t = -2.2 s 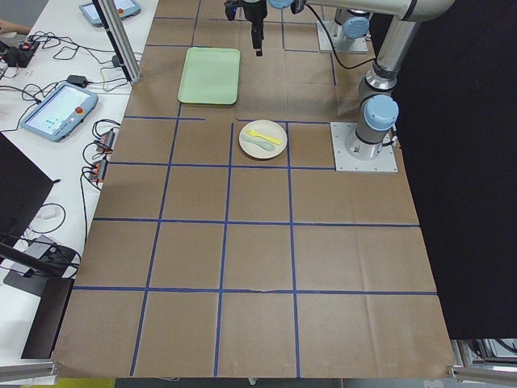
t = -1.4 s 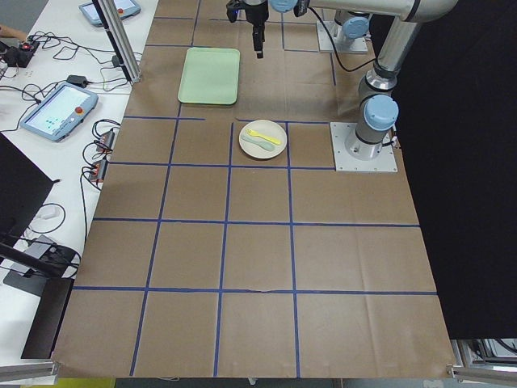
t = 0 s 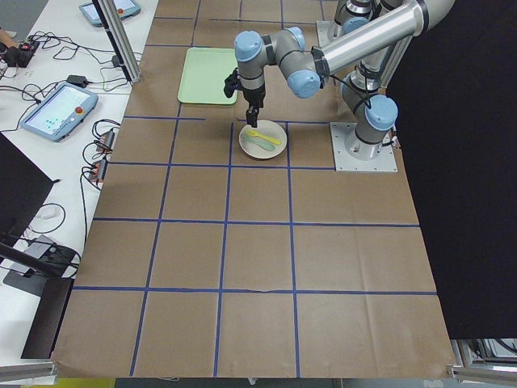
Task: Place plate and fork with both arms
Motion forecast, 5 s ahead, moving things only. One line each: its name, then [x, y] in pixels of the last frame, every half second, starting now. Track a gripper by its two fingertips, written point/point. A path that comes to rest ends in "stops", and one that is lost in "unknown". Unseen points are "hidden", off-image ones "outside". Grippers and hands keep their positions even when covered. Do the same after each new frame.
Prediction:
cream round plate: [263, 139] [263, 139] [263, 139] [263, 139] [263, 138] [256, 129] [249, 120] [241, 111] [223, 91] [210, 78] [207, 75]
yellow plastic fork: [263, 137] [263, 137] [263, 137] [263, 137] [263, 136] [256, 127] [249, 117] [242, 108] hidden hidden hidden
robot's left gripper: [255, 125]/[261, 107] [260, 149]/[263, 129] [260, 163]/[262, 143] [261, 165]/[263, 146] [262, 162]/[263, 152] [262, 158]/[262, 157] [257, 151]/[257, 151] [242, 128]/[242, 127] [222, 106]/[222, 106] [209, 90]/[209, 90] [208, 88]/[208, 88]

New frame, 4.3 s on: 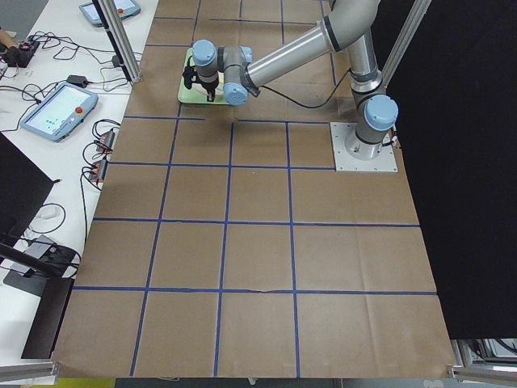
robot's left gripper: [211, 94]/[211, 93] [208, 88]/[208, 87] [207, 90]/[207, 89] [204, 88]/[204, 88] [206, 82]/[207, 68] [219, 71]/[220, 54] [259, 52]/[259, 36] [274, 51]/[275, 35] [273, 60]/[274, 44] stops
robot's right gripper: outside outside outside outside outside outside outside outside [212, 22]/[213, 10] [207, 47]/[208, 34] [205, 56]/[207, 44]

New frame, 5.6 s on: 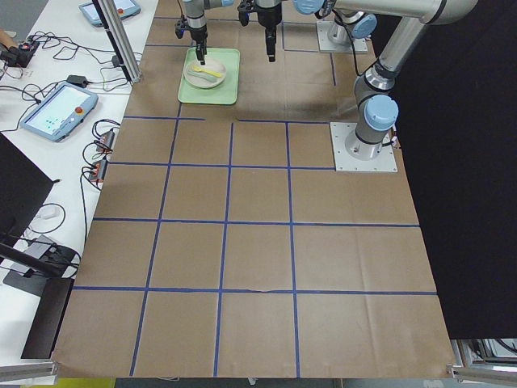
yellow plastic fork: [206, 71] [206, 71] [206, 71] [206, 71] [206, 71] [206, 70] [205, 69] [204, 67] [204, 57] [205, 49] [208, 46]
robot's right gripper: [203, 65]/[205, 56] [204, 67]/[205, 61] [203, 70]/[205, 64] [204, 72]/[206, 66] [204, 74]/[206, 68] [204, 74]/[206, 69] [204, 72]/[205, 70] [202, 68]/[203, 66] [202, 56]/[202, 54] [201, 46]/[202, 44] [207, 46]/[208, 44]

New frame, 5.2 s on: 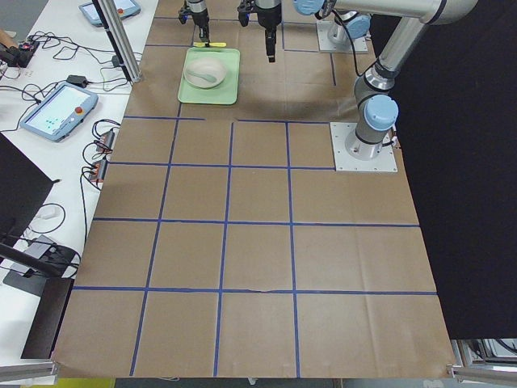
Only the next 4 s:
robot's right gripper: [208, 49]/[208, 47] [208, 53]/[209, 52] [206, 52]/[207, 46] [206, 35]/[208, 24] outside outside outside stops

